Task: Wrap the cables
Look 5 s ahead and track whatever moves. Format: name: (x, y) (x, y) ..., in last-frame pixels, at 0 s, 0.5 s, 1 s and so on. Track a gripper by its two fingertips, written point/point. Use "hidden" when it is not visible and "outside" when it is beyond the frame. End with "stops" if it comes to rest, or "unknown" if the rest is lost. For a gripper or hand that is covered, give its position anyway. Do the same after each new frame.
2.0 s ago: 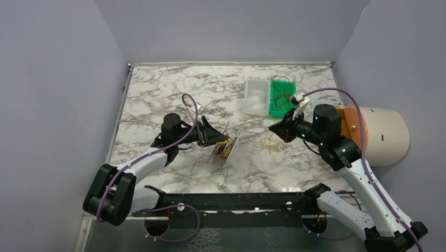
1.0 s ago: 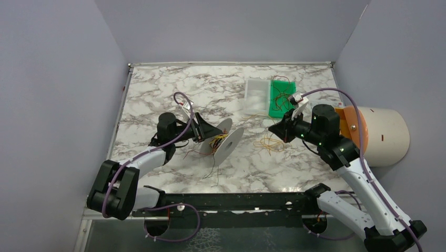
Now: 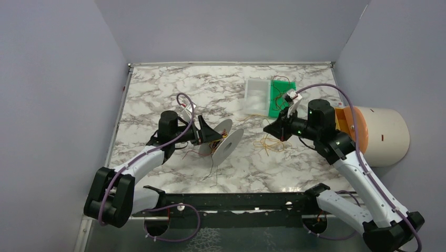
robot's left gripper: (214, 138)/(222, 136) (213, 137)/(221, 135) (211, 134)/(221, 134) (209, 132)/(219, 134) (206, 127)/(217, 131) (205, 122)/(217, 128) (209, 124)/(220, 131) (212, 123)/(225, 132) (211, 124)/(223, 132) (214, 128)/(220, 132) (217, 130)/(217, 130)
robot's right gripper: (265, 128)/(265, 128) (259, 129)/(259, 129) (257, 133)/(257, 133) (252, 137)/(252, 137) (246, 138)/(246, 138) (242, 136)/(242, 136) (239, 139)/(239, 139) stops

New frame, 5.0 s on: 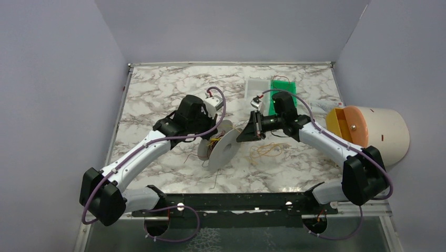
grey cable spool: (219, 145) (217, 144) (216, 141) (215, 138) (213, 127) (211, 127) (210, 127) (210, 128) (210, 132) (211, 139) (212, 143)
thin yellow cable: (261, 149) (261, 148) (260, 147) (258, 147) (254, 141) (253, 141) (251, 140) (249, 138) (249, 135) (252, 138) (252, 139)
robot's left gripper: (217, 130)/(217, 130) (214, 131)/(214, 131) (211, 128)/(211, 128) (210, 126)/(210, 126) (207, 115)/(207, 115) (204, 114)/(204, 114) (202, 115)/(202, 115) (203, 115)/(203, 115) (202, 117)/(202, 117) (203, 126)/(203, 126) (203, 130)/(203, 130)
robot's right gripper: (237, 140)/(238, 141) (237, 139)/(241, 140) (247, 145)/(254, 139) (253, 146)/(260, 136) (248, 148)/(254, 136) (245, 144)/(252, 131) (236, 142)/(243, 130) (234, 134)/(240, 127) (240, 128)/(240, 128) (258, 111)/(258, 111) (263, 121)/(263, 121)

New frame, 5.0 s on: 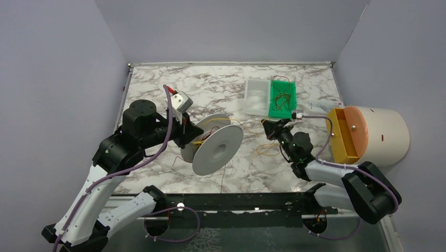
grey cable spool: (212, 143) (218, 136) (225, 125) (223, 120) (220, 113) (217, 112) (212, 114) (210, 119) (210, 125) (211, 132) (213, 139)
thin yellow cable: (252, 139) (252, 144) (248, 146) (238, 144) (232, 146) (227, 152) (222, 161) (216, 167) (220, 161) (226, 152) (232, 144)
robot's left gripper: (203, 130)/(203, 130) (207, 122)/(207, 122) (212, 112)/(212, 112) (210, 110)/(210, 110) (204, 103)/(204, 103) (201, 101)/(201, 101) (197, 105)/(197, 105) (196, 111)/(196, 111) (199, 117)/(199, 117) (204, 126)/(204, 126) (207, 129)/(207, 129)
robot's right gripper: (263, 120)/(263, 120) (256, 136)/(256, 136) (249, 148)/(249, 148) (236, 159)/(236, 159) (227, 172)/(227, 172) (219, 180)/(219, 180) (214, 188)/(215, 188) (210, 194)/(210, 192) (201, 182)/(201, 178) (210, 155)/(212, 150) (231, 128)/(234, 125)

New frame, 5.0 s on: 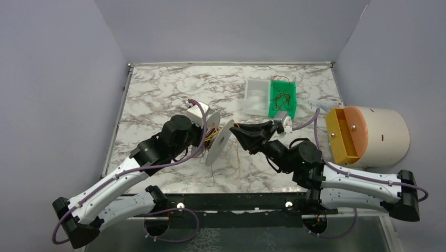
grey cable spool: (213, 139) (214, 142) (213, 138) (213, 130) (212, 121) (210, 114) (209, 113) (210, 113) (210, 110) (209, 105) (208, 104)
thin yellow cable: (232, 144) (221, 168) (217, 171) (217, 164) (218, 151) (218, 143) (219, 145) (221, 148) (219, 146) (217, 150) (214, 159)
robot's left gripper: (206, 128)/(206, 128) (210, 131)/(210, 131) (208, 128)/(208, 128) (207, 120)/(207, 120) (200, 110)/(200, 110) (195, 106)/(195, 106) (193, 106)/(193, 106) (193, 106)/(193, 106) (194, 105)/(194, 105) (198, 93)/(198, 93) (198, 87)/(198, 87)
robot's right gripper: (231, 128)/(233, 125) (240, 127)/(241, 125) (241, 153)/(244, 149) (233, 177)/(240, 168) (224, 173)/(232, 164) (226, 157)/(236, 151) (229, 152)/(235, 149) (228, 151)/(235, 148) (225, 147)/(225, 147) (225, 169)/(225, 169) (221, 188)/(221, 188)

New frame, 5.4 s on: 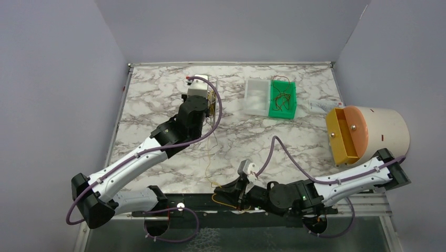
grey cable spool: (208, 103) (212, 116) (214, 131) (216, 147) (217, 155) (218, 151) (219, 138) (221, 123) (219, 110) (215, 103) (210, 102)
thin yellow cable: (211, 166) (217, 153) (232, 142) (241, 130) (244, 132) (241, 138) (238, 140) (235, 142) (230, 145) (225, 150) (217, 159)
robot's left gripper: (199, 96)/(199, 96) (203, 107)/(203, 107) (209, 123)/(209, 123) (216, 138)/(216, 138) (214, 148)/(214, 148) (209, 141)/(209, 141) (208, 131)/(208, 131) (206, 115)/(206, 115) (203, 106)/(203, 106) (197, 98)/(197, 98) (194, 96)/(194, 96)
robot's right gripper: (215, 189)/(215, 189) (221, 158)/(221, 158) (250, 125)/(250, 125) (265, 99)/(265, 99) (277, 96)/(277, 96) (269, 126)/(269, 126) (257, 144)/(257, 144) (243, 159)/(243, 159) (233, 171)/(233, 171) (228, 185)/(228, 185) (215, 200)/(215, 200)

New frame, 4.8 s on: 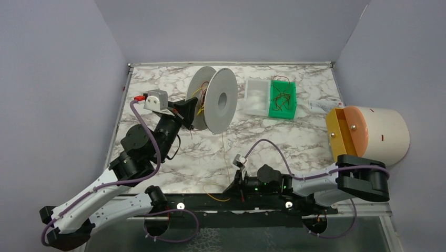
grey cable spool: (211, 100) (209, 108) (207, 124) (212, 137) (214, 145) (217, 147) (220, 148) (223, 149) (220, 137) (218, 125) (217, 116)
thin yellow cable: (222, 153) (206, 171) (204, 165) (217, 144) (223, 136) (224, 137) (223, 139) (222, 142) (214, 133) (210, 123) (209, 117)
robot's left gripper: (194, 97)/(194, 97) (198, 102)/(198, 102) (199, 116)/(199, 116) (205, 127)/(205, 127) (210, 136)/(210, 136) (210, 141)/(210, 141) (215, 141)/(215, 141) (215, 139)/(215, 139) (205, 128)/(205, 128) (202, 114)/(202, 114) (202, 107)/(202, 107)
robot's right gripper: (222, 195)/(222, 195) (204, 207)/(204, 207) (211, 184)/(211, 184) (233, 136)/(233, 136) (246, 108)/(246, 108) (253, 118)/(253, 118) (254, 137)/(255, 137) (252, 148)/(253, 147) (252, 159)/(252, 159) (251, 169)/(251, 169) (244, 179)/(244, 179)

